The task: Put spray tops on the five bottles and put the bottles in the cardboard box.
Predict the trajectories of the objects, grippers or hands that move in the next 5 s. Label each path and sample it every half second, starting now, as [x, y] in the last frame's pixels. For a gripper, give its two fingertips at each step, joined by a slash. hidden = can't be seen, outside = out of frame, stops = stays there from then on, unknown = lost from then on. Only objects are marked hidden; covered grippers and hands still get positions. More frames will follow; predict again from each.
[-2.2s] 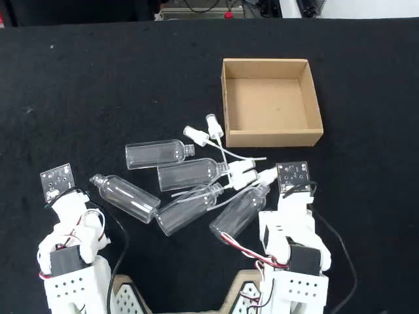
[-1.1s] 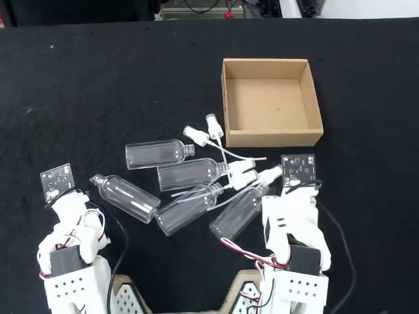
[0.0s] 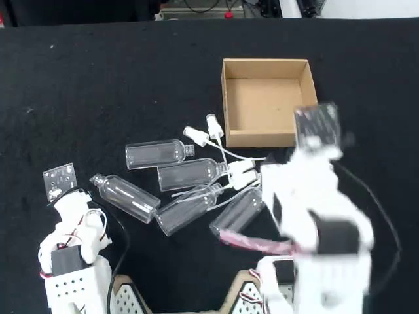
clear plastic bottle: [240, 212] [238, 215] [239, 217] [239, 218] [240, 219] [245, 221] [250, 223] [252, 224] [273, 210] hidden hidden
white spray top with tube: [230, 171] [230, 171] [230, 171] [227, 166] stops
white spray top with tube: [233, 184] [233, 184] [230, 183] [225, 180] stops
white spray top with tube: [259, 181] [259, 181] [255, 180] [250, 174] [247, 170] stops
right gripper: [270, 156]/[295, 150] [237, 183]/[267, 184] [229, 200]/[258, 198] [226, 202]/[255, 195] [225, 205]/[253, 194] [227, 208]/[255, 197] [230, 211]/[257, 199] [233, 210]/[257, 201] [260, 193]/[282, 189] [299, 189]/[320, 188] [336, 198]/[356, 201]

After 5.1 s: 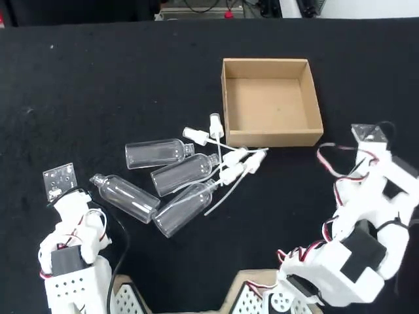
clear plastic bottle: hidden [339, 207] hidden hidden hidden [378, 192] hidden hidden hidden hidden hidden
right gripper: [343, 200]/[363, 204] [340, 195]/[360, 200] [338, 184]/[360, 191] [342, 184]/[367, 193] [350, 177]/[378, 188] [364, 148]/[396, 157] [347, 145]/[379, 154] [339, 157]/[371, 167] [334, 166]/[365, 178] [338, 168]/[369, 181] [340, 171]/[370, 183]

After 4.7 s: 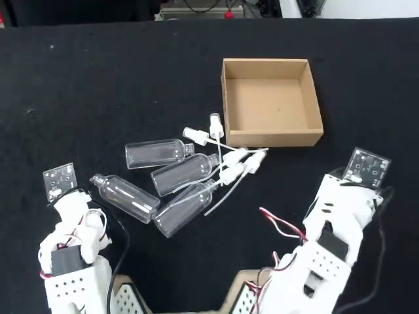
left gripper: [77, 210]/[83, 209] [77, 210]/[83, 209] [77, 210]/[83, 209] [77, 210]/[83, 209] [77, 210]/[83, 209] [77, 210]/[83, 209] [77, 210]/[83, 209] [77, 210]/[83, 209] [77, 210]/[83, 209] [77, 204]/[83, 202] [82, 172]/[94, 171]
right gripper: [340, 169]/[371, 182] [339, 173]/[370, 184] [338, 177]/[369, 187] [337, 178]/[367, 188] [332, 174]/[362, 185] [327, 168]/[358, 179] [334, 165]/[363, 178] [337, 166]/[365, 179] [351, 174]/[374, 188] [348, 174]/[372, 186] [327, 171]/[354, 178]

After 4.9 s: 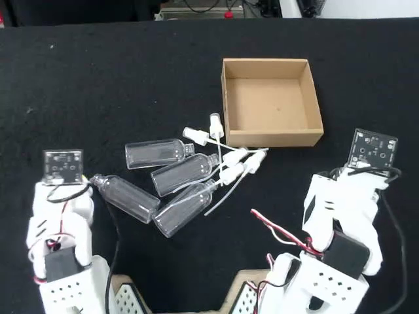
clear plastic bottle: [340, 184] [338, 180] [337, 181] [335, 183] [333, 184] [333, 185] [333, 185] [333, 183] [308, 173] [232, 167] [189, 172]
clear plastic bottle: [158, 153] [158, 153] [158, 153] [156, 154] [155, 154] [147, 156] [141, 159] stops
clear plastic bottle: [184, 174] [184, 174] [184, 174] [184, 174] [184, 174] [184, 174] [170, 181] [162, 184] stops
clear plastic bottle: [127, 198] [127, 198] [127, 198] [127, 198] [127, 198] [126, 198] [119, 203] stops
white spray top with tube: [208, 140] [208, 140] [208, 140] [208, 140] [208, 140] [206, 142] [198, 149] [183, 139] [156, 117] [123, 96] [129, 84]
left gripper: [75, 179]/[84, 177] [113, 141]/[136, 147] [164, 128]/[189, 124] [171, 131]/[198, 122] [178, 134]/[207, 121] [181, 138]/[206, 125] [182, 140]/[198, 131] [174, 117]/[190, 113] [149, 90]/[172, 91] [112, 70]/[142, 71] [116, 55]/[149, 58]
right gripper: [327, 173]/[354, 179] [325, 166]/[352, 173] [323, 169]/[351, 175] [322, 171]/[349, 177] [320, 174]/[347, 179] [319, 175]/[346, 180] [319, 175]/[346, 180] [320, 172]/[347, 178] [294, 162]/[323, 163] [213, 164]/[243, 147] [169, 173]/[196, 145]

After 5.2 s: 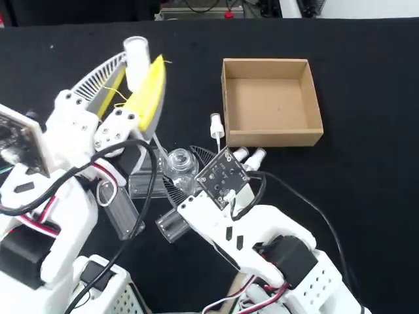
white spray top with tube: [141, 80] [149, 79] [158, 78] [166, 77] [173, 104] [179, 132] [185, 159] stops
left gripper: [126, 51]/[162, 55] [136, 50]/[170, 55] [146, 50]/[178, 54] [156, 49]/[187, 54] [156, 60]/[188, 66] [157, 71]/[189, 78] [158, 82]/[191, 90] [166, 103]/[195, 110] [145, 92]/[175, 97] [152, 101]/[182, 111] [159, 110]/[189, 125]

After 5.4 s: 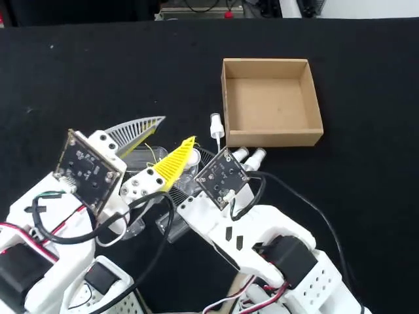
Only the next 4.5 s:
clear plastic bottle: [183, 175] [183, 177] [183, 175] [183, 174] [185, 173] [183, 174] [221, 143] [260, 112] [278, 86] [268, 71]
white spray top with tube: [189, 160] [181, 161] [180, 157] [179, 154] [179, 150] [177, 152] [226, 119] [274, 85] [297, 60] [281, 47]
left gripper: [165, 117]/[195, 136] [177, 127]/[204, 147] [177, 122]/[204, 141] [172, 119]/[200, 138] [156, 107]/[185, 123] [156, 109]/[185, 124] [134, 123]/[161, 133] [112, 137]/[137, 141] [99, 145]/[123, 145] [100, 144]/[123, 143]
right gripper: [163, 175]/[190, 147] [163, 175]/[190, 147] [163, 175]/[190, 147] [163, 175]/[190, 147] [163, 175]/[190, 147] [162, 177]/[187, 148] [203, 138]/[233, 122] [245, 99]/[278, 95] [265, 70]/[299, 74] [254, 57]/[284, 60]

